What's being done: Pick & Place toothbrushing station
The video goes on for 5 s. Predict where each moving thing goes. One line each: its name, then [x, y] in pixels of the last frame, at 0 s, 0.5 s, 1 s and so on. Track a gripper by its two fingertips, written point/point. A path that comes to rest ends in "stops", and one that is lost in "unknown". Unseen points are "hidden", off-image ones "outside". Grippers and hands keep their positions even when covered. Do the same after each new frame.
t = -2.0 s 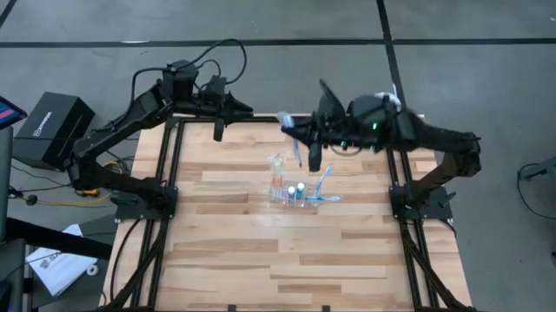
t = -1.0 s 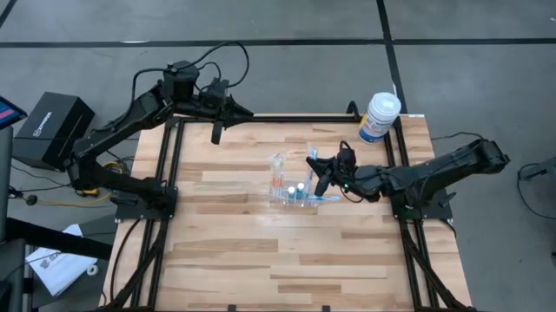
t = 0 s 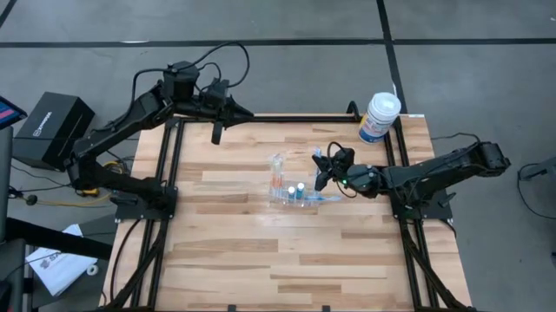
light blue toothbrush: [316, 172] [314, 171] [313, 170] [311, 170] [309, 172] [309, 175] [310, 177] [313, 181] [316, 185] stops
robot's left gripper: [254, 117]/[254, 119] [256, 122]/[255, 125] [255, 122]/[255, 125] [255, 123]/[255, 125] [259, 124]/[259, 127] [259, 124]/[259, 126] [260, 124]/[259, 127] [263, 126]/[262, 128] [263, 125]/[262, 128] [263, 125]/[262, 128] [268, 112]/[268, 115]
robot's right gripper: [313, 157]/[313, 157] [310, 155]/[310, 155] [297, 153]/[297, 153] [305, 154]/[305, 154] [303, 158]/[303, 158] [305, 159]/[306, 159] [304, 159]/[306, 157] [304, 161]/[306, 158] [309, 163]/[311, 160] [311, 169]/[315, 165] [329, 138]/[332, 132]

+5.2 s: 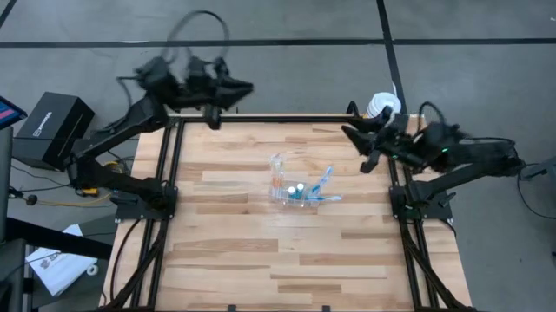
robot's left gripper: [256, 89]/[256, 91] [169, 67]/[168, 70] [155, 122]/[154, 126] [168, 149]/[167, 152] [201, 158]/[200, 160] [212, 160]/[211, 162] [220, 164]/[220, 166] [220, 177]/[220, 179] [209, 200]/[207, 202] [203, 213]/[200, 215] [202, 213]/[200, 215]
robot's right gripper: [341, 128]/[344, 120] [364, 124]/[365, 117] [396, 144]/[394, 135] [394, 159]/[392, 153] [367, 178]/[366, 171] [354, 196]/[352, 189] [359, 213]/[354, 206] [358, 214]/[354, 207] [358, 214]/[354, 207] [353, 197]/[350, 190] [351, 191]/[349, 184]

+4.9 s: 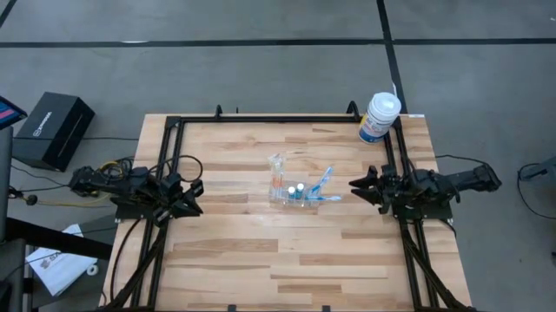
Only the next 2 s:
robot's left gripper: [202, 213]/[200, 215] [196, 223]/[194, 225] [197, 225]/[195, 226] [202, 227]/[200, 229] [206, 229]/[204, 231]

